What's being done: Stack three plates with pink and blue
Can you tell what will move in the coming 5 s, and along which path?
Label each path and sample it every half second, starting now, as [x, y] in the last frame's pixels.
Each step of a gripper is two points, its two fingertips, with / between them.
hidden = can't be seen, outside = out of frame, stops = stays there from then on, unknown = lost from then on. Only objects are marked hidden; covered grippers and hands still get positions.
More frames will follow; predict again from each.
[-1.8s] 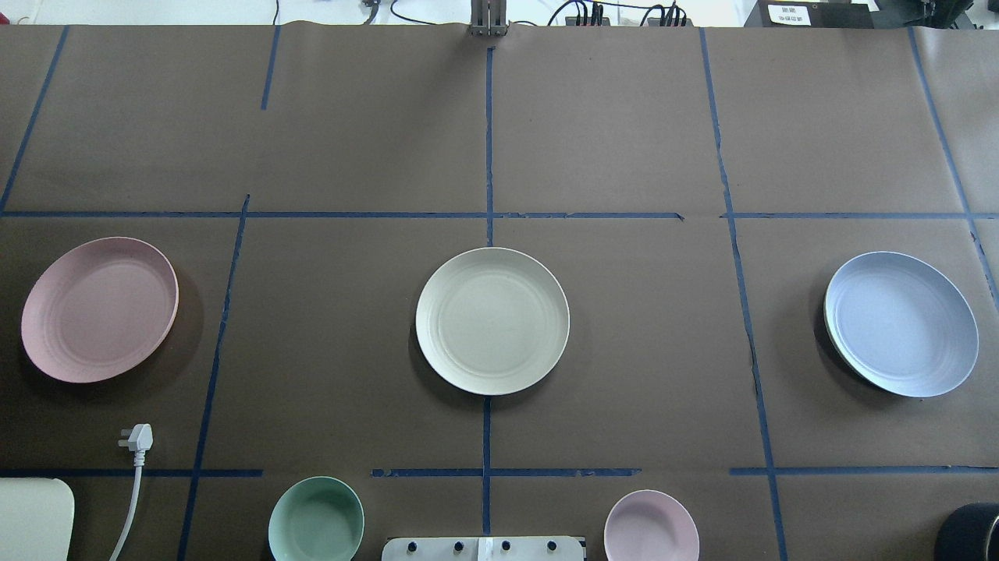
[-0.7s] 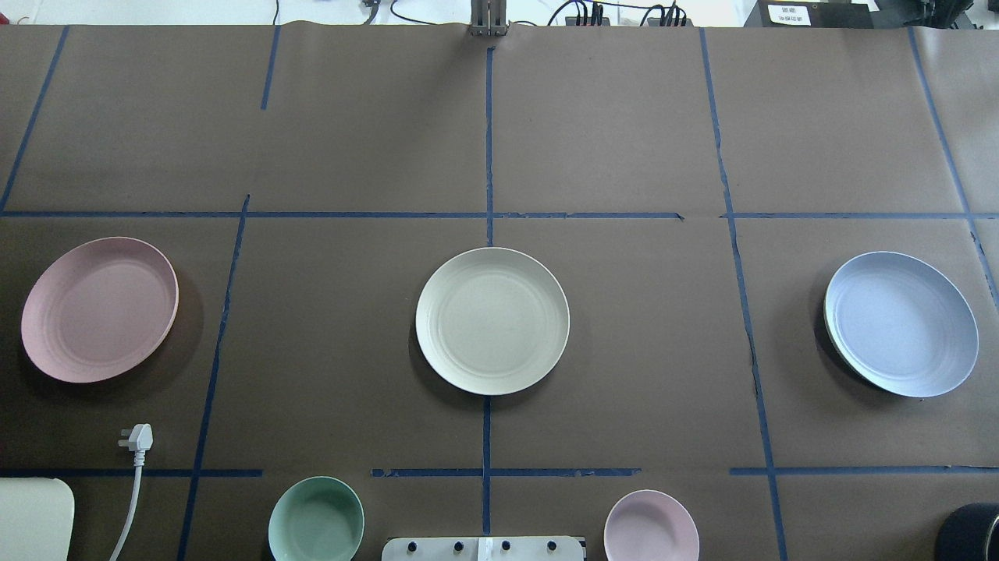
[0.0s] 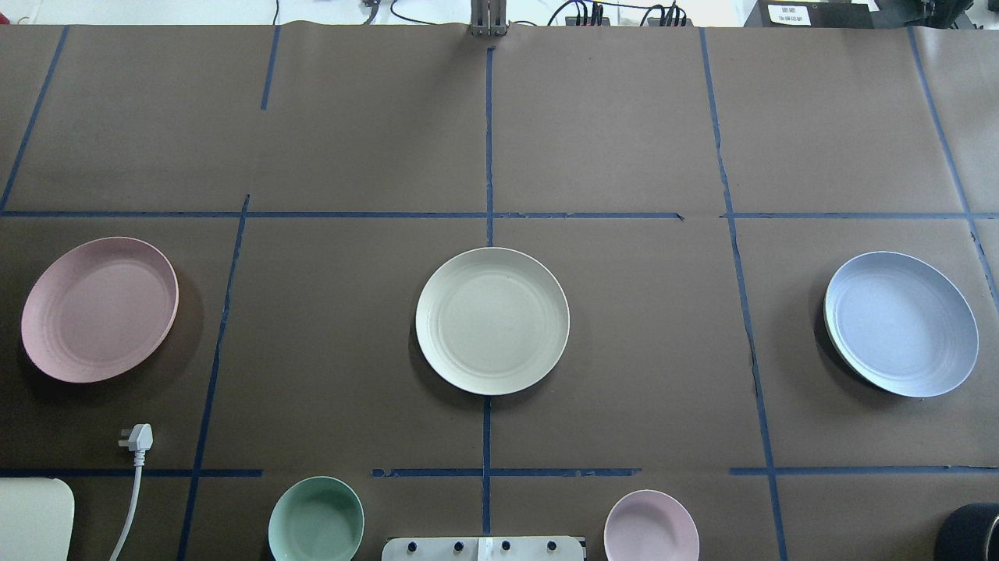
pink plate: [100, 309] [100, 309] [100, 309] [111, 310] [154, 283] [226, 250] [394, 242] [476, 302] [497, 324] stops
robot's left gripper: outside [4, 298]/[55, 301] [23, 303]/[68, 304] [50, 308]/[63, 309] [72, 305]/[76, 305] [154, 252]/[156, 251] [322, 256]/[324, 255] [418, 323]/[421, 322] [427, 336]/[432, 335] [393, 325]/[433, 315] [268, 254]/[323, 250]

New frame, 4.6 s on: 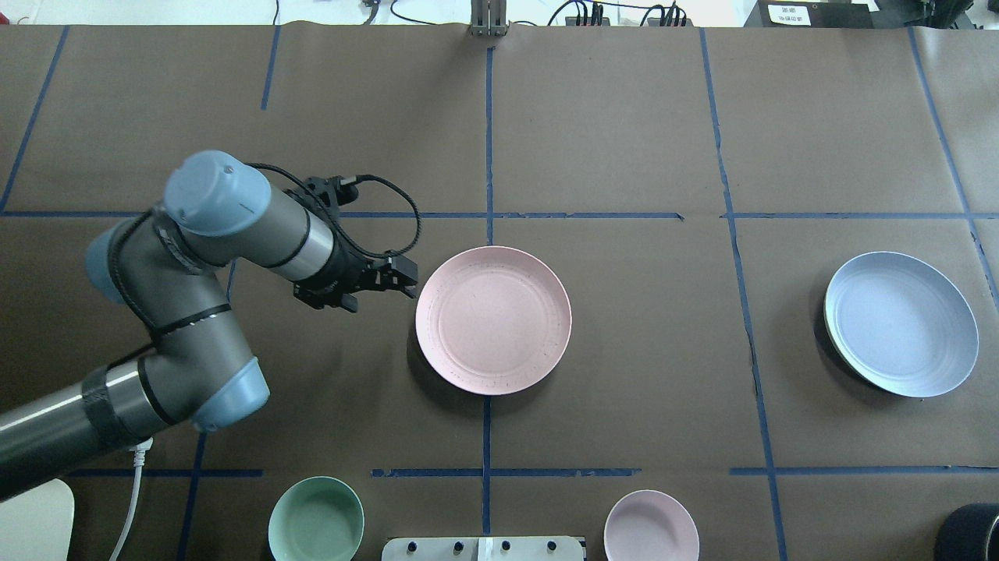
light blue plate: [901, 323] [901, 323] [901, 323] [901, 323] [901, 323] [901, 323] [901, 323] [901, 323] [897, 324] [887, 330] [813, 287]
robot's left gripper: [366, 309]/[417, 297] [210, 235]/[265, 238] outside/[0, 213] outside outside outside outside outside outside stops
robot's right gripper: outside outside outside outside outside [986, 314]/outside [950, 322]/[995, 320] [933, 329]/[974, 327] [933, 331]/[955, 329] [935, 325]/[939, 325] [876, 289]/[879, 289]

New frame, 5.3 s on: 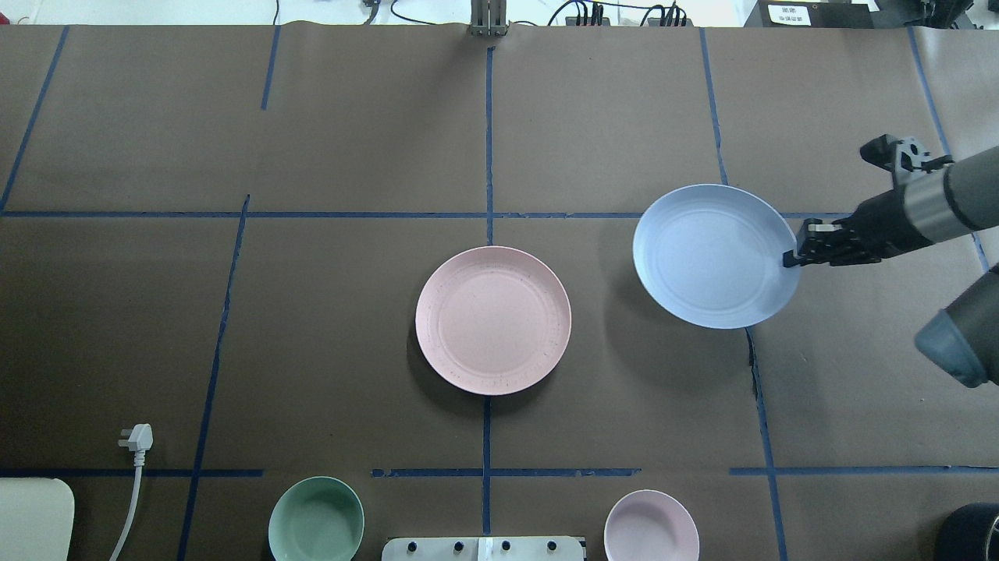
light blue plate: [716, 256] [577, 272] [498, 300] [492, 315] stops
robot's right gripper: [781, 263]/[784, 264] [628, 268]/[630, 269] [563, 304]/[566, 305] [550, 314]/[562, 315] [570, 277]/[619, 284] [696, 199]/[752, 198] [924, 190]/[976, 171] outside outside stops

